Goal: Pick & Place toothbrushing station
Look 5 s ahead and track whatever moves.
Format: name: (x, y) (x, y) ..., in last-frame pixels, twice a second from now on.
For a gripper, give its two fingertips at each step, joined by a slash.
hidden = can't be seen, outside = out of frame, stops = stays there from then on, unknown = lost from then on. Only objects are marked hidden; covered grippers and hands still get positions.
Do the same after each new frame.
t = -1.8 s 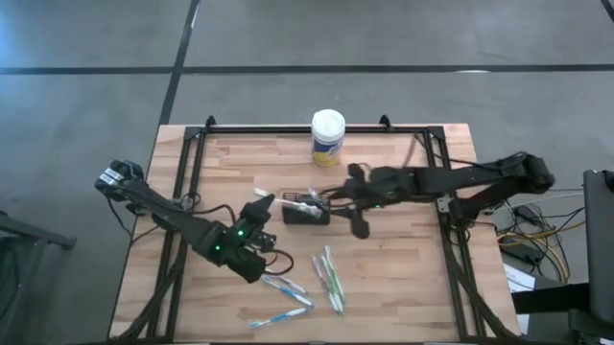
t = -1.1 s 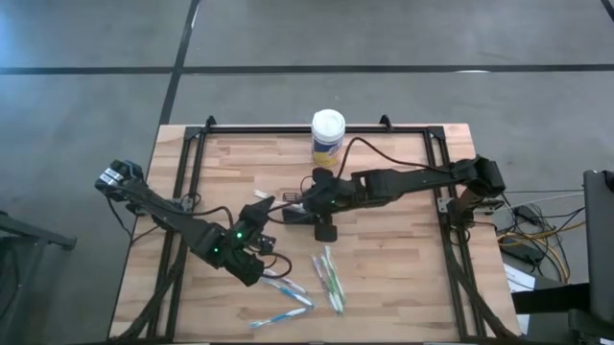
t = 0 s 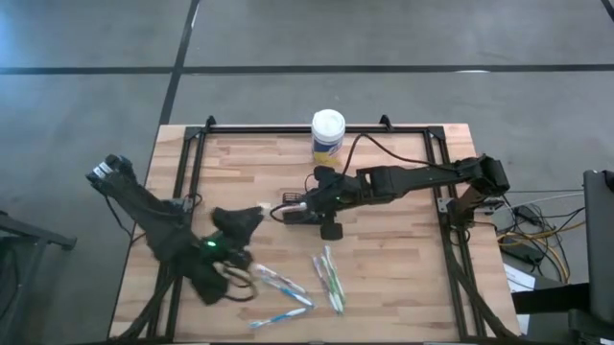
pink and white toothbrush: (291, 206) (298, 196) (301, 196) (299, 198) (297, 200) (296, 201) (290, 202) (261, 198) (232, 195) (220, 193) (225, 191)
robot's left gripper: (259, 206)/(262, 214) (238, 208)/(242, 224) (233, 194)/(237, 210) (262, 194)/(265, 214) (279, 185)/(281, 205) (287, 191)/(288, 204) (285, 198)/(285, 200) (247, 187)/(248, 189) (227, 184)/(227, 186) (222, 190)/(222, 191) (227, 195)/(227, 197)
robot's right gripper: (305, 209)/(305, 209) (303, 197)/(303, 197) (299, 197)/(299, 196) (294, 198)/(294, 197) (293, 201)/(293, 199) (294, 201)/(294, 200) (296, 204)/(295, 200) (341, 202)/(339, 189) (385, 195)/(385, 193) (398, 196)/(398, 196) (391, 205)/(391, 205)

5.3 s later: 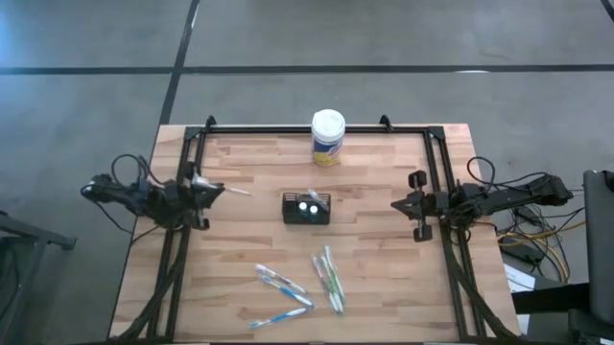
pink and white toothbrush: (222, 187) (244, 188) (266, 190) (283, 191) (290, 195) (290, 198) stops
robot's left gripper: (222, 187)/(223, 188) (239, 185)/(239, 186) (270, 185)/(270, 187) (287, 186)/(287, 187) (296, 191)/(296, 193) (298, 194)/(298, 197) (295, 187)/(296, 200) (268, 176)/(270, 193) (247, 191)/(247, 192) (247, 198)/(247, 199) (248, 201)/(248, 202)
robot's right gripper: (391, 205)/(391, 204) (392, 203)/(392, 203) (392, 203)/(392, 203) (391, 204)/(391, 204) (391, 204)/(391, 204) (391, 204)/(391, 204) (391, 204)/(391, 204) (391, 204)/(391, 204) (387, 207)/(387, 206) (371, 203)/(371, 203) (341, 226)/(341, 226)

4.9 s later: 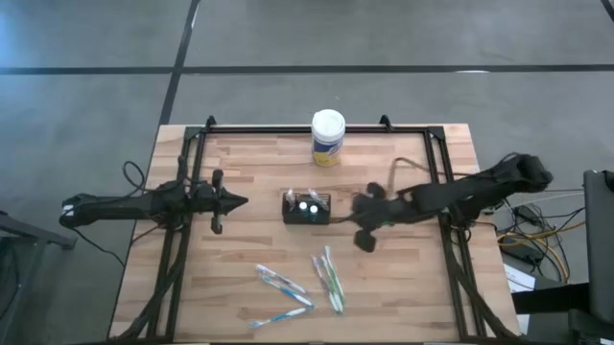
green and white toothbrush: (335, 274) (335, 274) (335, 274) (335, 274) (335, 274) (336, 273) (337, 272) (336, 270) (334, 268) (343, 249) (365, 213)
robot's right gripper: (347, 219)/(347, 219) (333, 255)/(335, 249) (329, 260)/(334, 251) (329, 268)/(335, 260) (331, 271)/(336, 263) (334, 268)/(336, 264) (330, 268)/(333, 262) (333, 271)/(337, 263) (340, 265)/(341, 262) (332, 249)/(332, 248) (361, 214)/(361, 213)

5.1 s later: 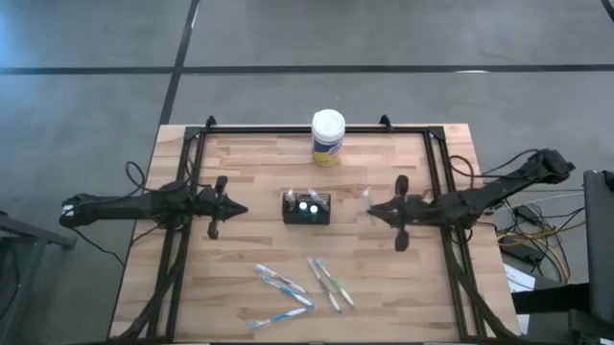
green and white toothbrush: (369, 206) (385, 205) (388, 199) (362, 196) (320, 198) (315, 201) stops
robot's right gripper: (368, 211)/(368, 210) (385, 206)/(385, 206) (392, 201)/(392, 201) (356, 208)/(356, 208) (322, 200)/(322, 199) (316, 201)/(316, 201) (318, 203)/(318, 202) (316, 206)/(316, 206) (315, 208)/(315, 205) (315, 211)/(316, 200) (317, 211)/(318, 198)

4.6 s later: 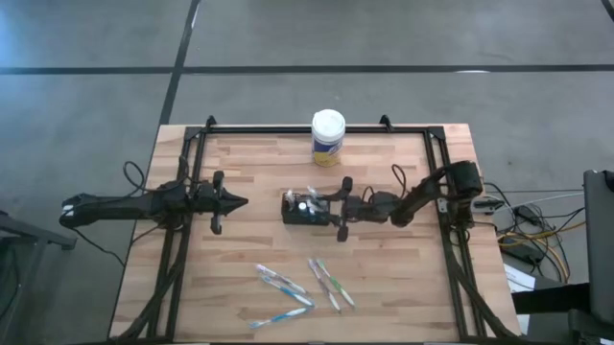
green and white toothbrush: (335, 282) (335, 282) (335, 282) (335, 282) (335, 282) (335, 282) (335, 282) (336, 281) (337, 278) (334, 260) (340, 232)
robot's right gripper: (315, 211)/(317, 199) (319, 211)/(321, 198) (345, 222)/(345, 212) (368, 226)/(369, 225) (362, 252)/(362, 252) (346, 271)/(346, 269) (334, 286)/(335, 274) (336, 287)/(337, 277) (344, 277)/(344, 276) (333, 263)/(333, 262) (334, 236)/(334, 235)

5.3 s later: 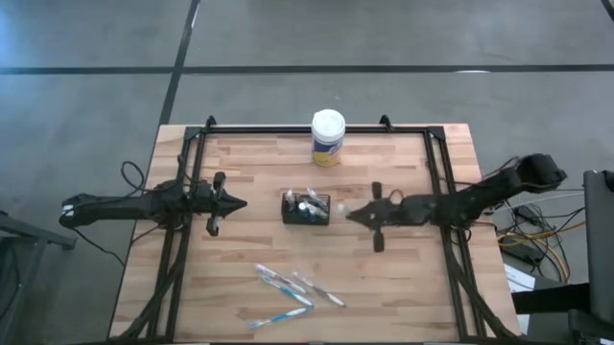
green and white toothbrush: (349, 215) (376, 203) (376, 199) (354, 200) (325, 202) (300, 204) (294, 203) (288, 202) (268, 199) (225, 193) (225, 196)
robot's left gripper: (247, 204)/(247, 205) (247, 203)/(246, 204) (246, 203)/(245, 204) (258, 186)/(258, 193) (284, 189)/(282, 205) (299, 190)/(296, 205) (303, 190)/(301, 204) (299, 199)/(299, 202) (257, 188)/(256, 190) (234, 191)/(233, 193) (231, 194)/(231, 196)
robot's right gripper: (346, 218)/(346, 217) (374, 203)/(374, 203) (377, 201)/(377, 200) (342, 205)/(342, 205) (310, 211)/(310, 211) (300, 207)/(300, 207) (300, 206)/(300, 206) (304, 213)/(303, 206) (351, 204)/(349, 193) (391, 193)/(391, 193) (401, 192)/(401, 191)

